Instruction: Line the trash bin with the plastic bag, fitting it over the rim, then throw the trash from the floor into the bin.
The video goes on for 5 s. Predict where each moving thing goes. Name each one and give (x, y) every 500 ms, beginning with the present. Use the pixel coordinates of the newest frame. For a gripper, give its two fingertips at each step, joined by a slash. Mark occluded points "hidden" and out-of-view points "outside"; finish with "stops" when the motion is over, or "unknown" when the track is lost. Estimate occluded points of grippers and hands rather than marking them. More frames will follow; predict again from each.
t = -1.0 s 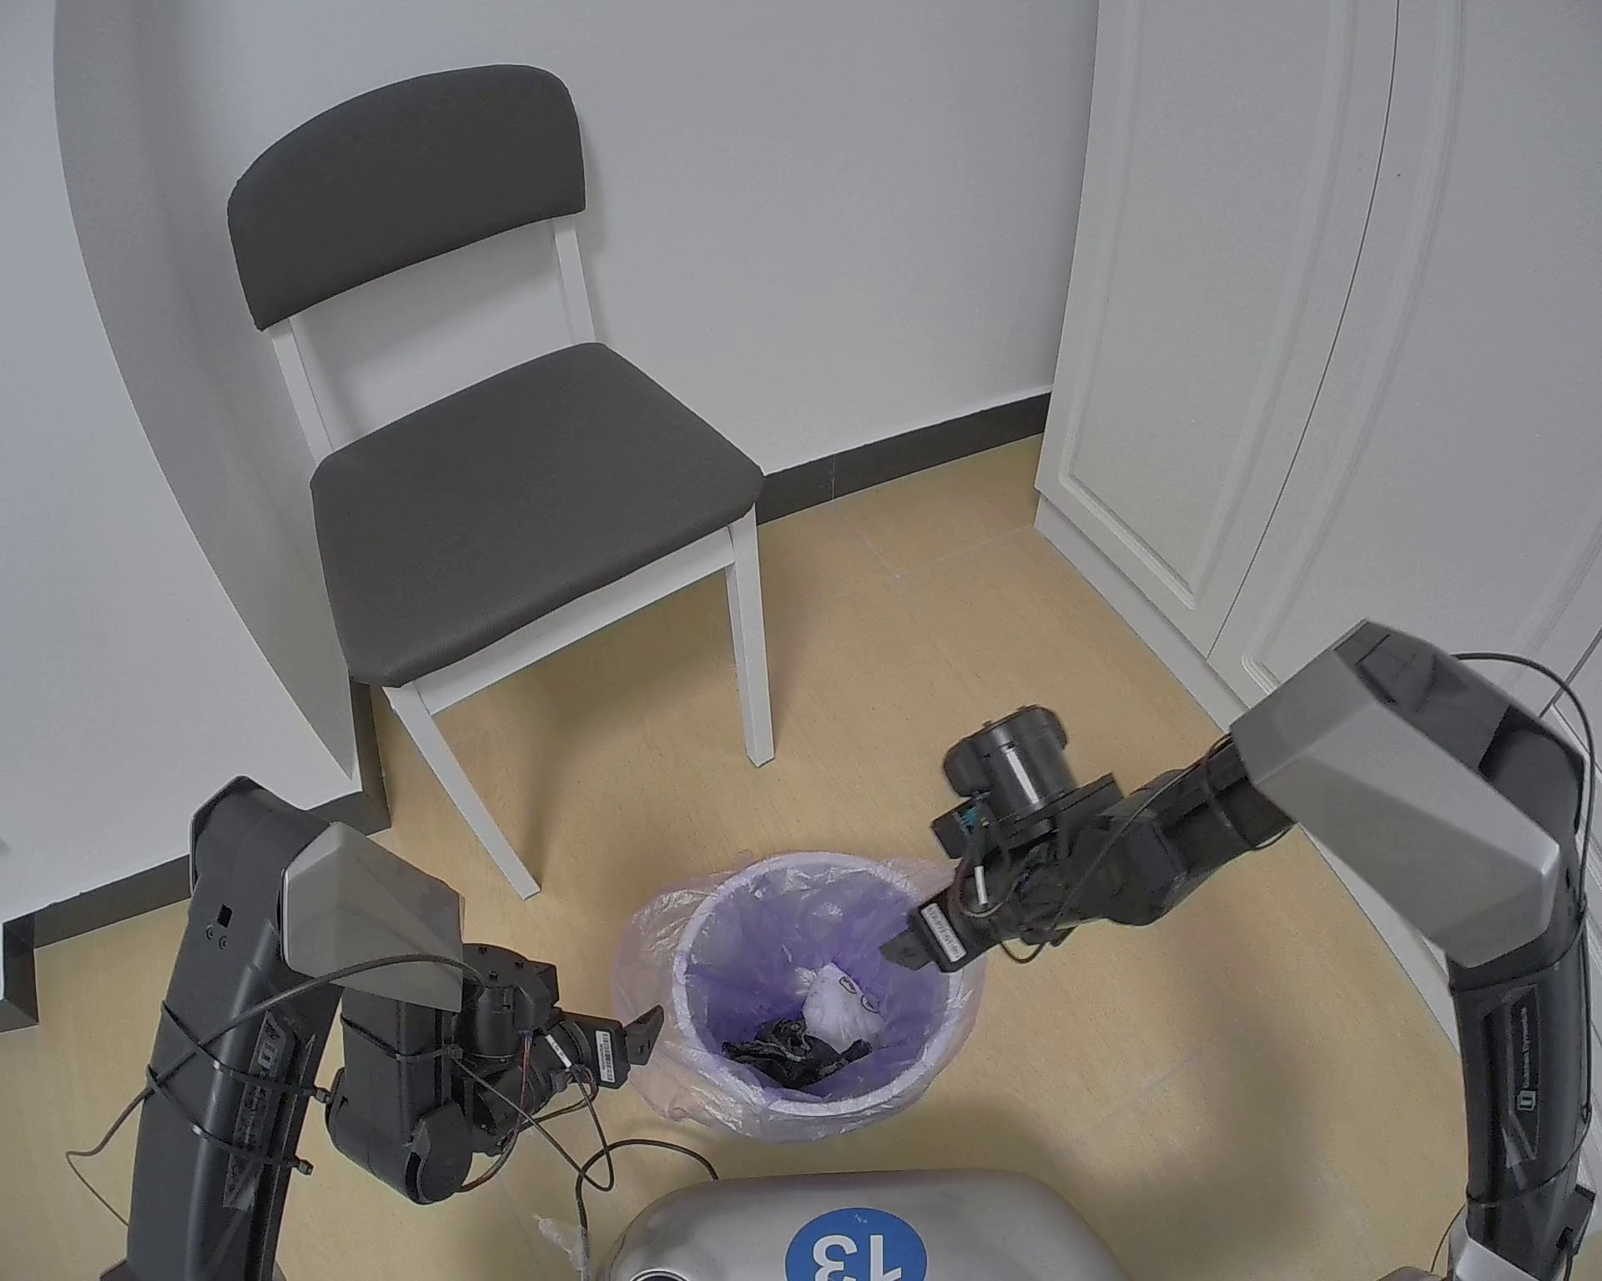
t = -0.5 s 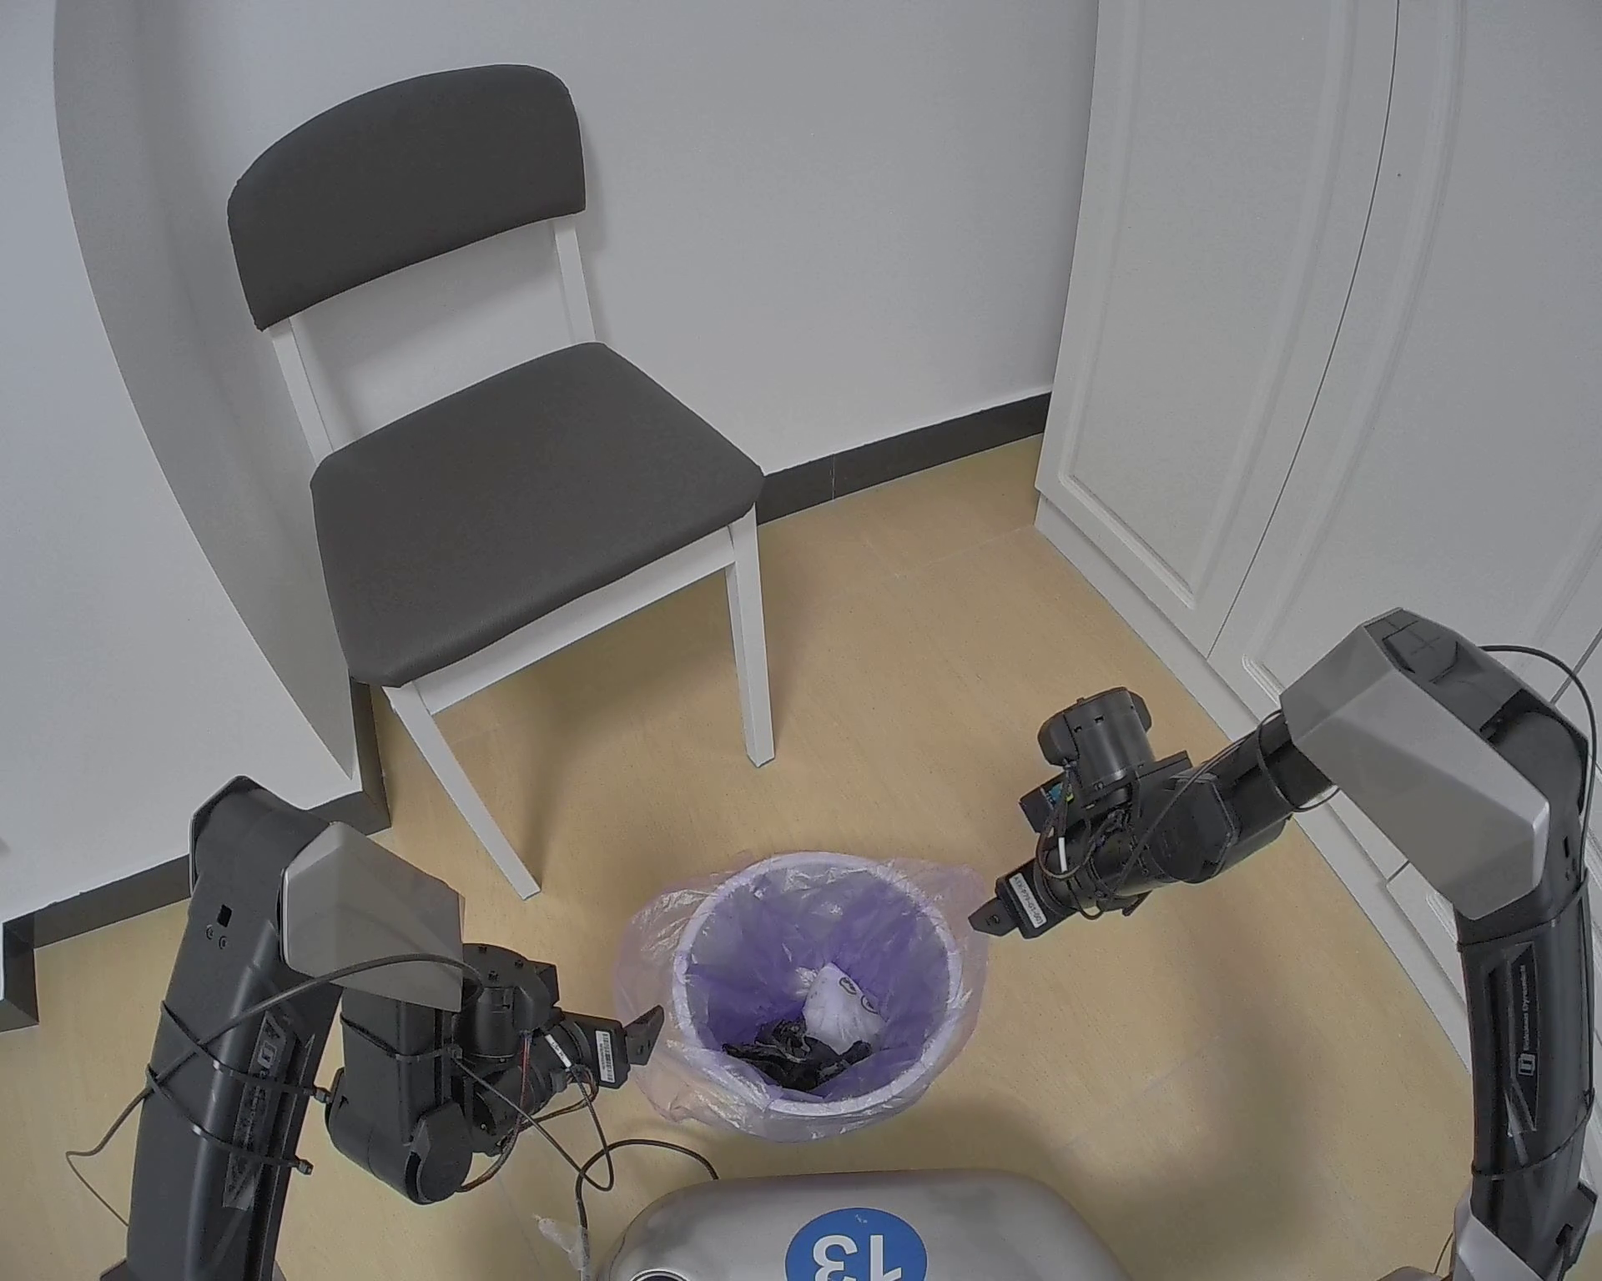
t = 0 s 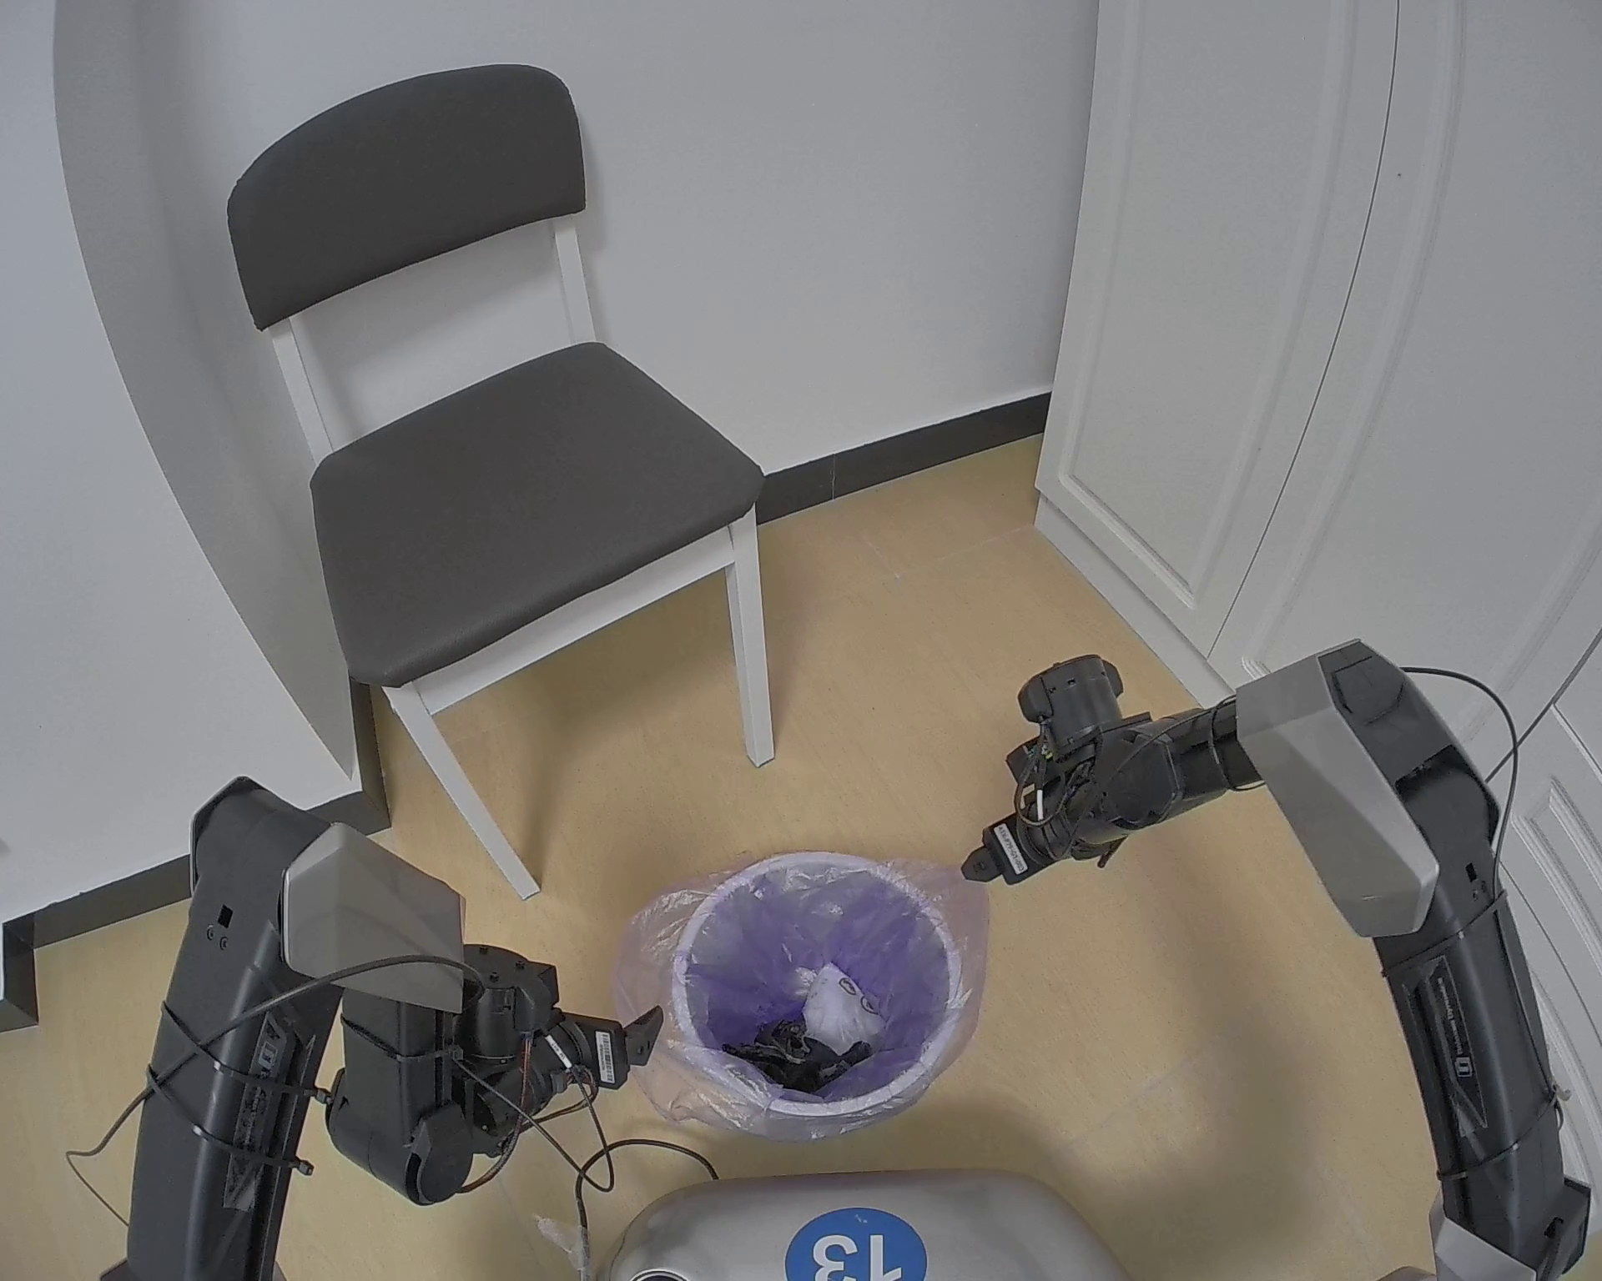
robot's left gripper: (553, 1000)/(658, 1020) (537, 994)/(642, 1009) (525, 927)/(631, 940) (546, 926)/(645, 948) (530, 871)/(626, 901) (453, 858)/(555, 882) (354, 802)/(473, 821) (196, 727)/(317, 736) outside/(62, 763) outside (19, 1032)/(120, 1087)
robot's right gripper: (963, 869)/(1048, 824) (926, 922)/(1000, 871) (942, 912)/(1016, 864) (971, 878)/(1047, 833) (1037, 837)/(1115, 796) (1092, 800)/(1180, 764) (1229, 668)/(1333, 657) (1459, 499)/(1553, 532) outside outside outside

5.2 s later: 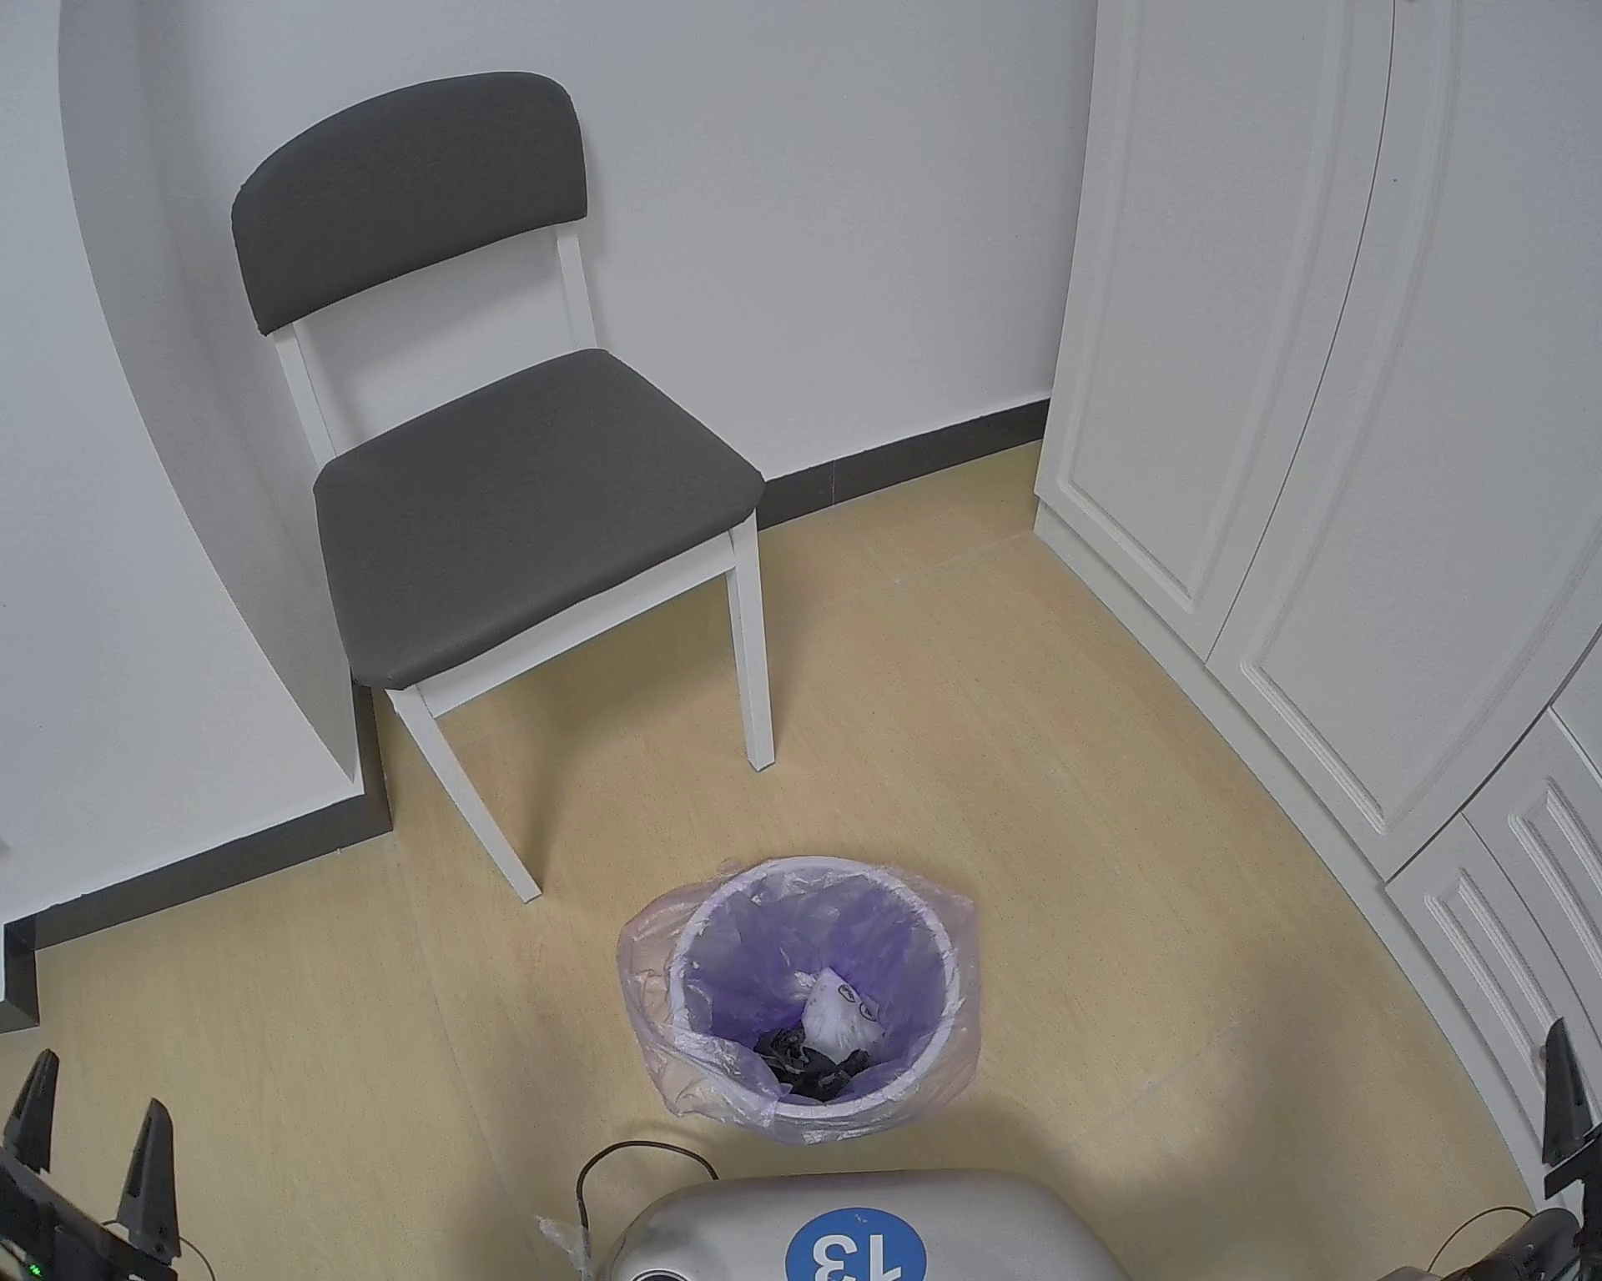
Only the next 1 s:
robot's right gripper: (1554, 1030)/outside (1518, 1066)/(1600, 1018) unknown

